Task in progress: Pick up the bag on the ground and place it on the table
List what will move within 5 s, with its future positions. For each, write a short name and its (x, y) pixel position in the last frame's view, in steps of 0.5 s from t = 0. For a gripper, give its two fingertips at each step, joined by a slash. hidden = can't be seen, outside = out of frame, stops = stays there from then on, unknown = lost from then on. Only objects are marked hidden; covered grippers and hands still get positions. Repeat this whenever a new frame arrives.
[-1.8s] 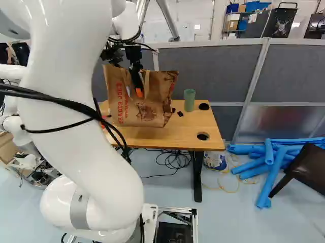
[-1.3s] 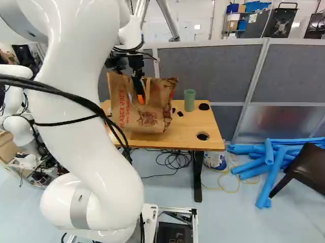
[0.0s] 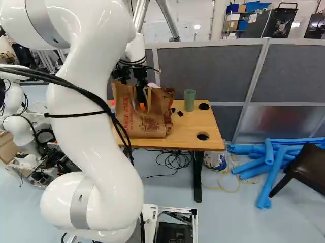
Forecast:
brown paper grocery bag: (143, 111) (143, 112) (142, 113) (142, 113) (142, 113) (142, 113) (142, 113) (143, 111) (145, 109) (146, 106) (148, 103)
black gripper with orange fingertips: (143, 110)/(145, 108) (139, 109)/(148, 99) (139, 104)/(148, 94) (137, 99)/(146, 89) (136, 93)/(145, 82) (135, 89)/(145, 77) stops

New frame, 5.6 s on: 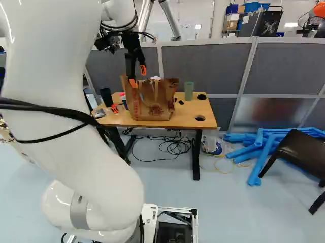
black gripper with orange fingertips: (135, 87)/(144, 75) (135, 87)/(144, 75) (135, 87)/(144, 75) (135, 88)/(145, 76) (136, 90)/(147, 77) (137, 94)/(149, 79) (138, 100)/(152, 84) (139, 105)/(156, 88) (137, 108)/(160, 93) (135, 110)/(163, 99) (129, 113)/(164, 106)

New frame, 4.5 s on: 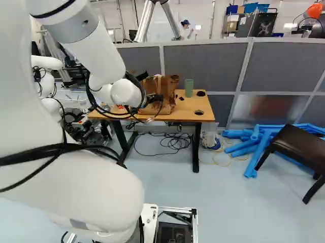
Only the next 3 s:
black gripper with orange fingertips: (135, 110)/(163, 99) (129, 113)/(164, 106) (123, 115)/(164, 111) (119, 117)/(164, 115) (118, 117)/(164, 116) stops

